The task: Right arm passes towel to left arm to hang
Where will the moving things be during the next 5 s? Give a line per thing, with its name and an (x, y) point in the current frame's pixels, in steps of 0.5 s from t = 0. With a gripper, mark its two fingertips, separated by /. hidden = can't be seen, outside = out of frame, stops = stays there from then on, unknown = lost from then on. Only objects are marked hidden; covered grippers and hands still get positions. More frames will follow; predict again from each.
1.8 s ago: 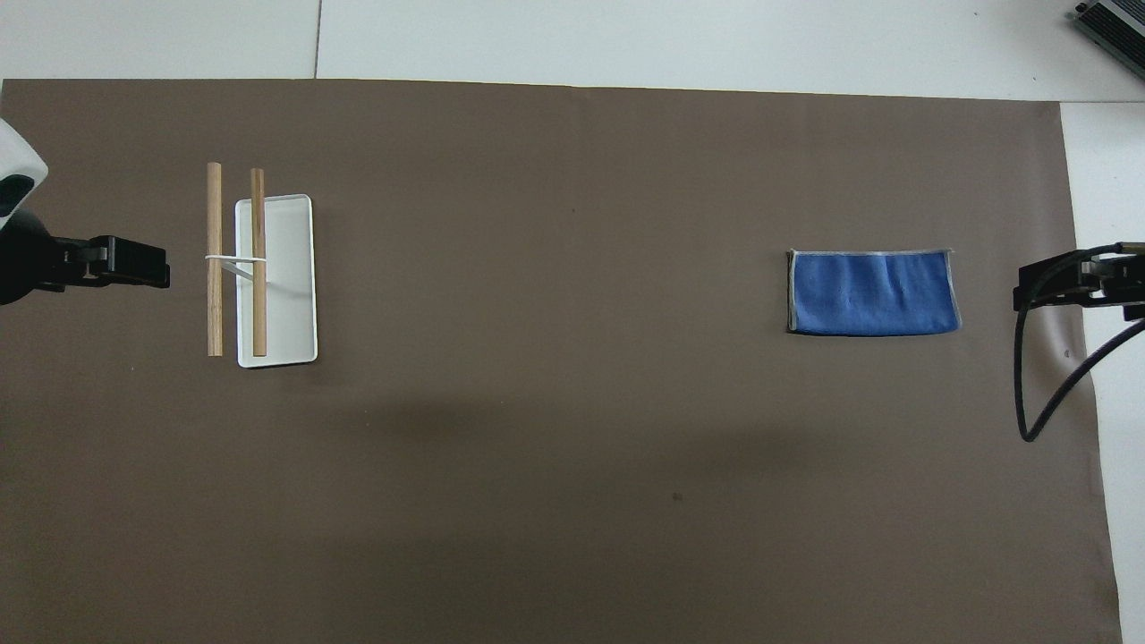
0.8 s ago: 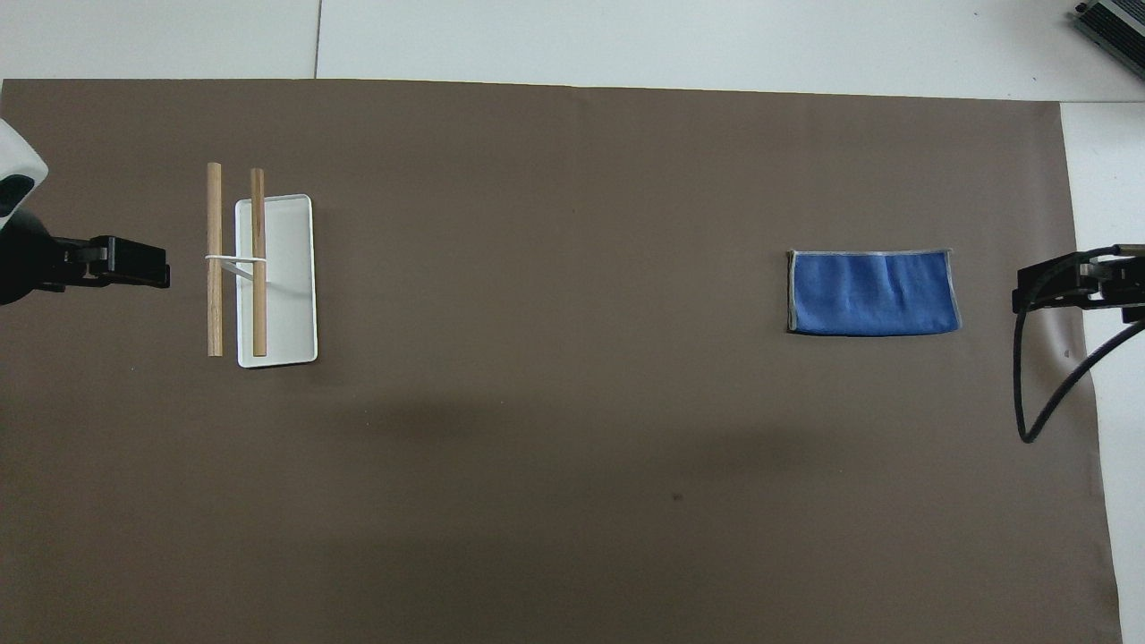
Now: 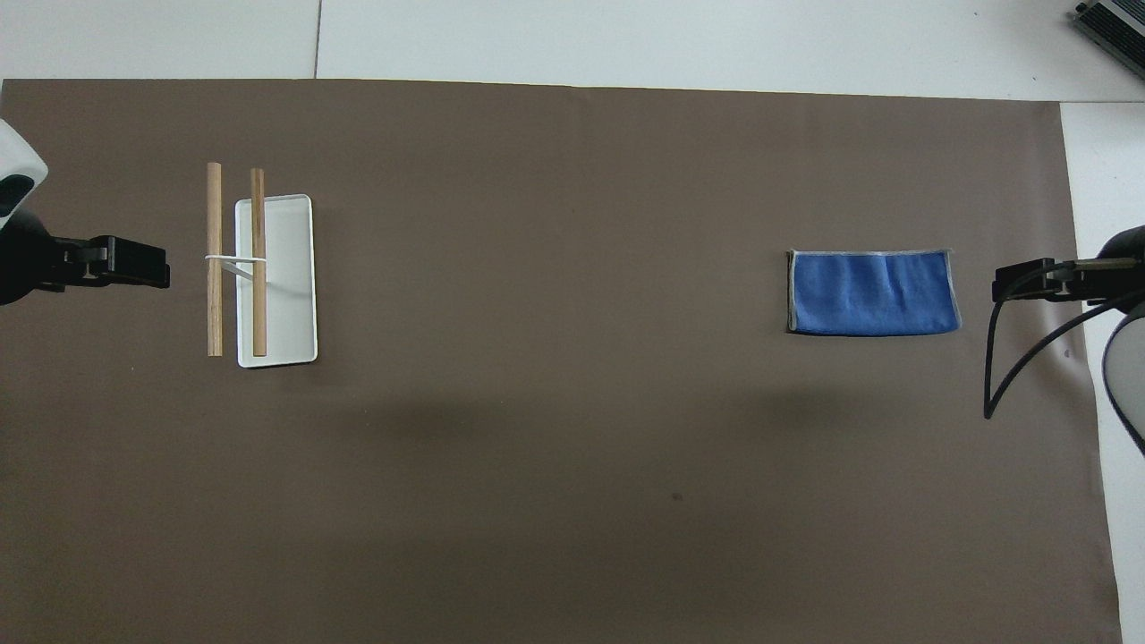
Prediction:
blue towel: (873, 293) (873, 293) (873, 293) (873, 293) (873, 292) (875, 287) (857, 279) (814, 241) (728, 221) (671, 217) (631, 218)
robot's right gripper: (1091, 293)/(1001, 290) (1043, 283)/(965, 283) (998, 268)/(929, 269) (956, 274)/(893, 277) (929, 283)/(869, 287) (906, 280)/(882, 282) (887, 270)/(884, 270) (844, 235)/(841, 235) (744, 218)/(741, 218) (673, 212)/(670, 211) (635, 210)/(632, 208)

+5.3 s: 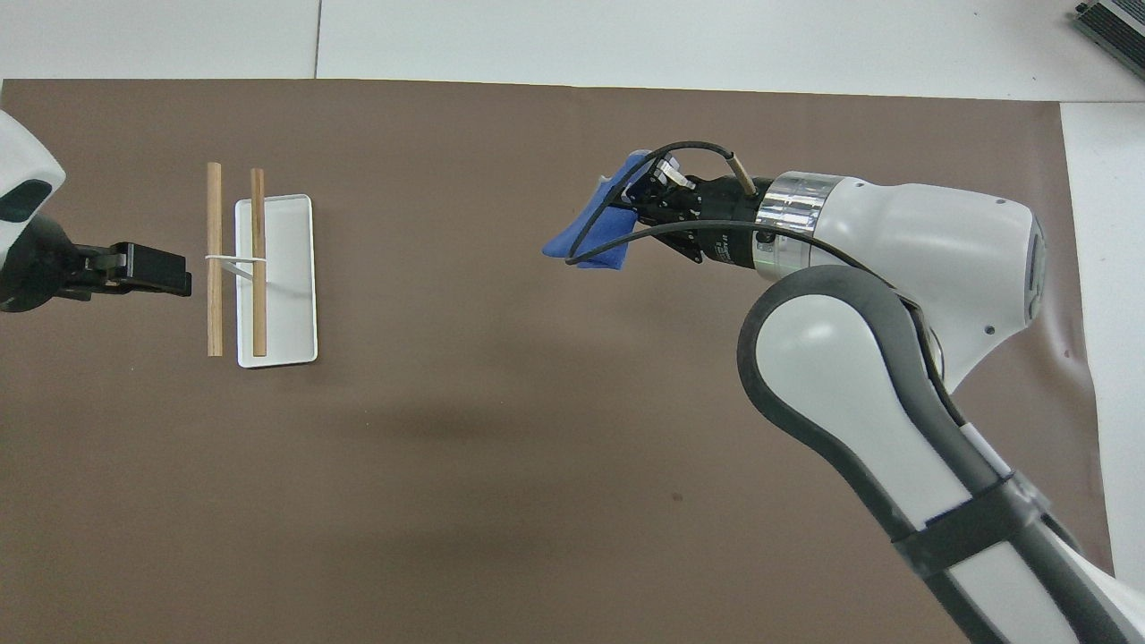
blue towel: (607, 218) (561, 202) (511, 215) (487, 234) (485, 238) (483, 240) (483, 240) (484, 248) (456, 249) (412, 238) (369, 231)
robot's left gripper: (200, 286)/(111, 297) (266, 253)/(207, 305) (379, 235)/(351, 311) (408, 219)/(403, 303) (427, 216)/(431, 300) (443, 223)/(446, 283) (447, 249)/(447, 252) (442, 246)/(442, 248) (421, 234)/(421, 236) (367, 214)/(367, 215) (312, 206)/(311, 207)
robot's right gripper: (599, 192)/(597, 189) (572, 170)/(571, 166) (513, 197)/(512, 193) (502, 209)/(501, 205) (500, 213)/(499, 209) (500, 213)/(499, 209) (501, 212)/(500, 208) (517, 229)/(504, 185) (602, 253)/(571, 178) (774, 312)/(704, 270) (884, 310)/(799, 295)

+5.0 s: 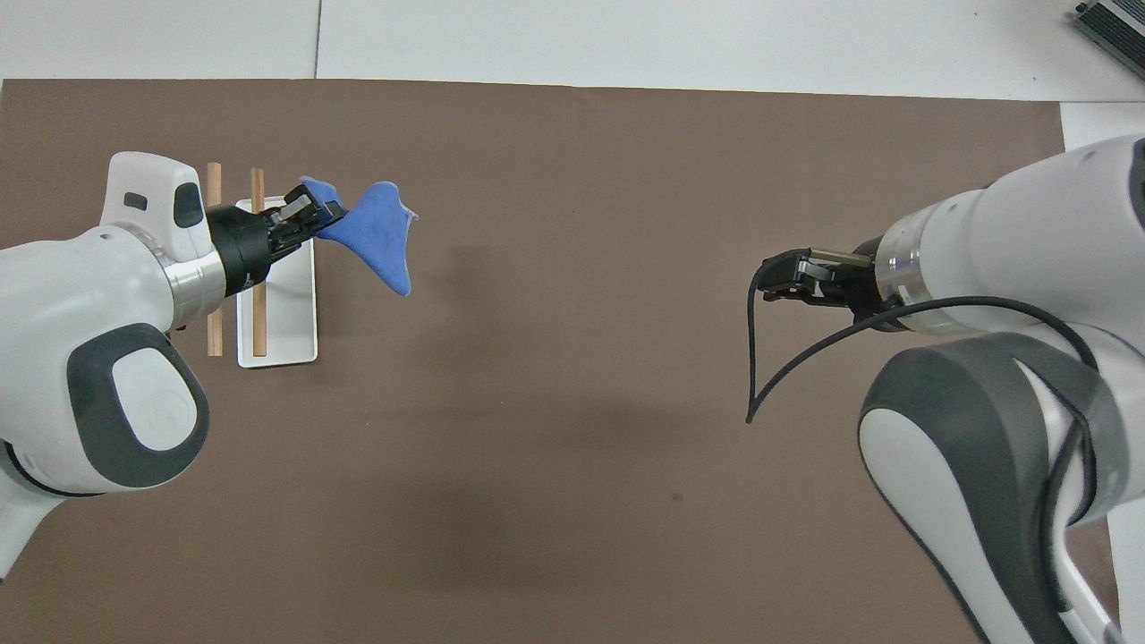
blue towel: (369, 231) (274, 227) (256, 232) (236, 229) (212, 232) (219, 241) (230, 242) (240, 240) stops
robot's left gripper: (312, 206)/(311, 207) (231, 176)/(229, 177) (208, 189)/(206, 190) (134, 179)/(132, 180) (127, 207)/(125, 208) (138, 244)/(137, 245) (177, 256)/(176, 257) (185, 249)/(159, 269) (141, 260)/(99, 280) (37, 269)/outside (89, 284)/(20, 294)
robot's right gripper: (884, 310)/(799, 295) (972, 318)/(880, 310) (1038, 329)/(939, 321) (1059, 328)/(958, 318) (1068, 315)/(966, 304) (1075, 320)/(974, 310) (1072, 321)/(970, 314) stops

